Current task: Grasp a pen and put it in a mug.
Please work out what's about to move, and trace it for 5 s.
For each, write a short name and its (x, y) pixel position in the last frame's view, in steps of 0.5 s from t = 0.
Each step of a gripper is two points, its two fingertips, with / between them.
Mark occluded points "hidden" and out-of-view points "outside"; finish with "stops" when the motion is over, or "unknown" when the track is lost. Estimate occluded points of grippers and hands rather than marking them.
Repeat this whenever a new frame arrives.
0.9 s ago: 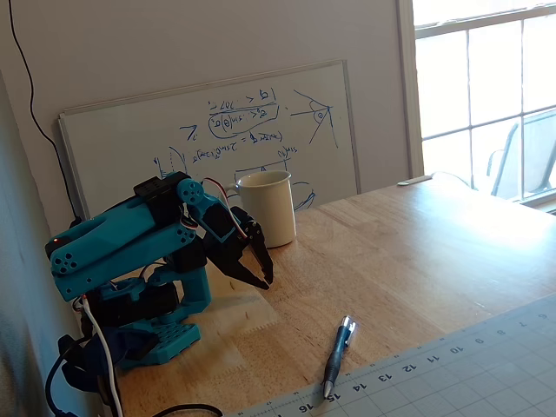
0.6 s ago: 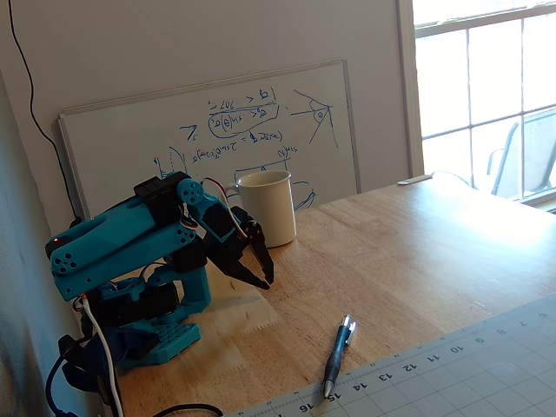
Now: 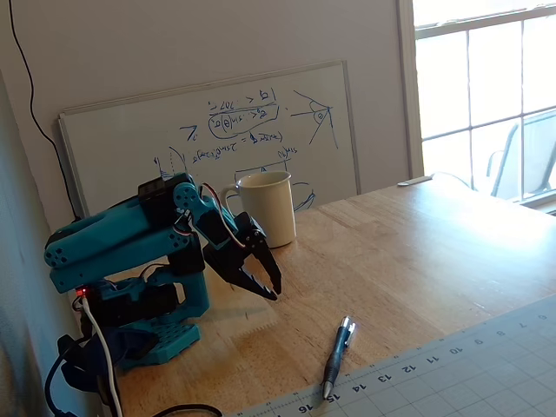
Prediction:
blue and silver pen: (337, 355) (337, 355) (337, 355) (337, 355) (337, 355) (335, 354) (326, 336) (352, 270) (350, 176) (286, 117) (258, 129)
gripper: (279, 296)/(280, 295) (282, 285)/(298, 277) (294, 314)/(344, 315) (325, 327)/(377, 331) (313, 348)/(364, 360) (317, 349)/(351, 357) (324, 336)/(331, 337) (365, 258)/(371, 255) (354, 165)/(358, 163) (282, 102)/(287, 102) (261, 113)/(265, 114)

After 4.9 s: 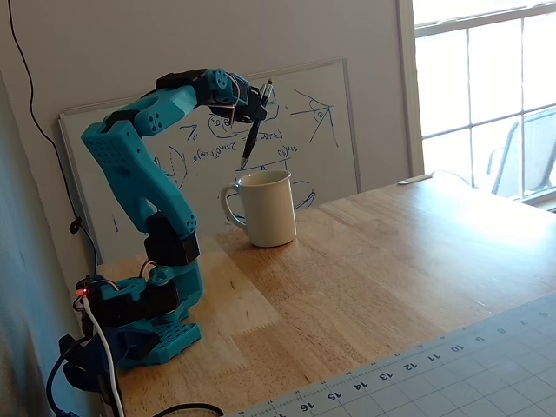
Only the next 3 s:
blue and silver pen: (257, 124) (263, 146) (265, 164) (264, 182) (262, 197) stops
gripper: (260, 116)/(264, 117) (265, 120)/(269, 120) (262, 174)/(267, 173) (265, 162)/(276, 160) (276, 179)/(287, 171) (290, 228)/(291, 225) (275, 273)/(277, 271)

